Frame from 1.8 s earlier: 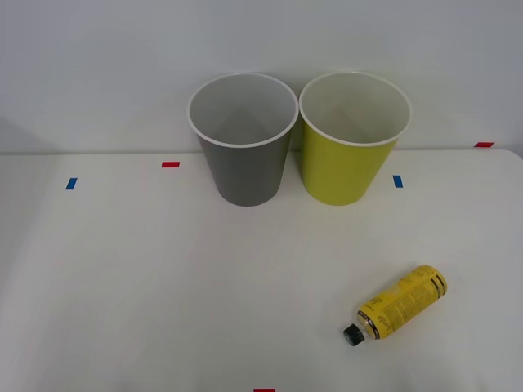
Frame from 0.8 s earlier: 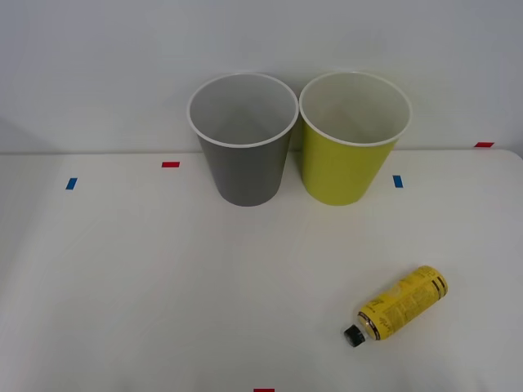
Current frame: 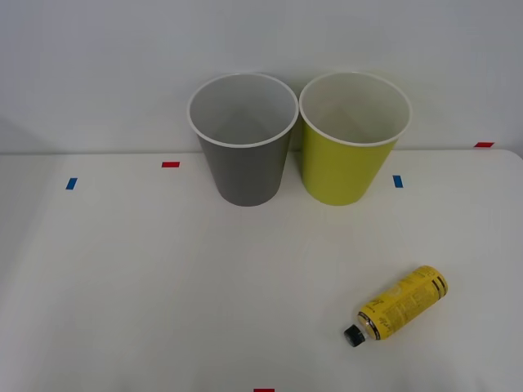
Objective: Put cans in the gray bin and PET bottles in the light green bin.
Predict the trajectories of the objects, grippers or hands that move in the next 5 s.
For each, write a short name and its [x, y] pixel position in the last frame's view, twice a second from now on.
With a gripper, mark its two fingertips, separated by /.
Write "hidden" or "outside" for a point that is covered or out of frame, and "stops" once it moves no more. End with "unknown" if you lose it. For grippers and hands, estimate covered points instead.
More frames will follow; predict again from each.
robot's right gripper: outside outside outside [444, 387]/[516, 390] [437, 342]/[500, 359] [429, 307]/[480, 335] [422, 291]/[464, 331] [413, 275]/[447, 324] [403, 264]/[434, 312] [399, 268]/[434, 316] [397, 263]/[430, 311]

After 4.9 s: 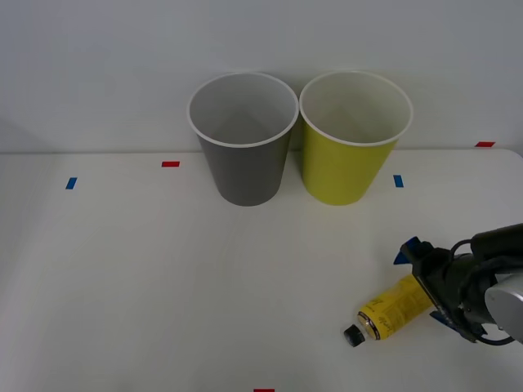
yellow-labeled PET bottle with black cap: [399, 305] [399, 305] [399, 305] [399, 306] [400, 307] [402, 306] [424, 277] [446, 248] [451, 216] [453, 184] [440, 131]
robot's right gripper: [397, 262]/[430, 310] [397, 270]/[432, 318] [393, 275]/[429, 322] [390, 272]/[423, 319] [400, 284]/[413, 301] [404, 287]/[411, 294] [411, 258]/[420, 263] [440, 216]/[450, 218] [453, 189]/[465, 191] [449, 149]/[461, 152] [435, 93]/[449, 95]

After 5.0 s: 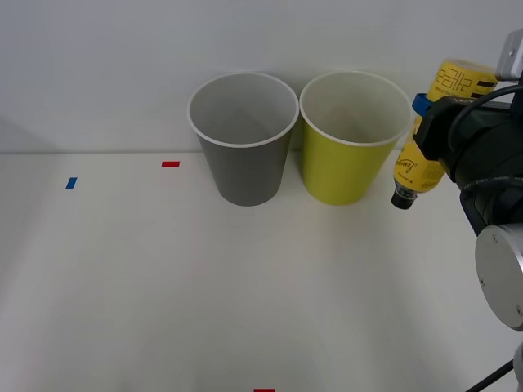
yellow-labeled PET bottle with black cap: [440, 131] [412, 61] [389, 39] [370, 33] [360, 42] [352, 74] [343, 119] [338, 150] [342, 152] [348, 153] [354, 152]
robot's right gripper: [435, 93]/[449, 95] [408, 12]/[423, 13] outside outside outside outside outside [412, 76]/[489, 68] [422, 134]/[496, 125] [434, 163]/[504, 161] [438, 190]/[508, 184]

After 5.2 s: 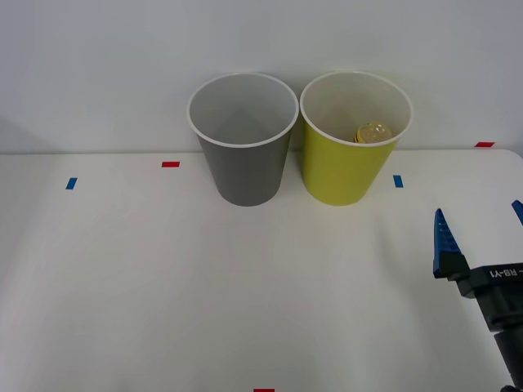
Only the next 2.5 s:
yellow-labeled PET bottle with black cap: [356, 152] [358, 151] [355, 153] [349, 153] [346, 153] [344, 153]
robot's right gripper: [442, 216]/[513, 208] [469, 295]/outside [493, 343]/outside [497, 352]/outside stops

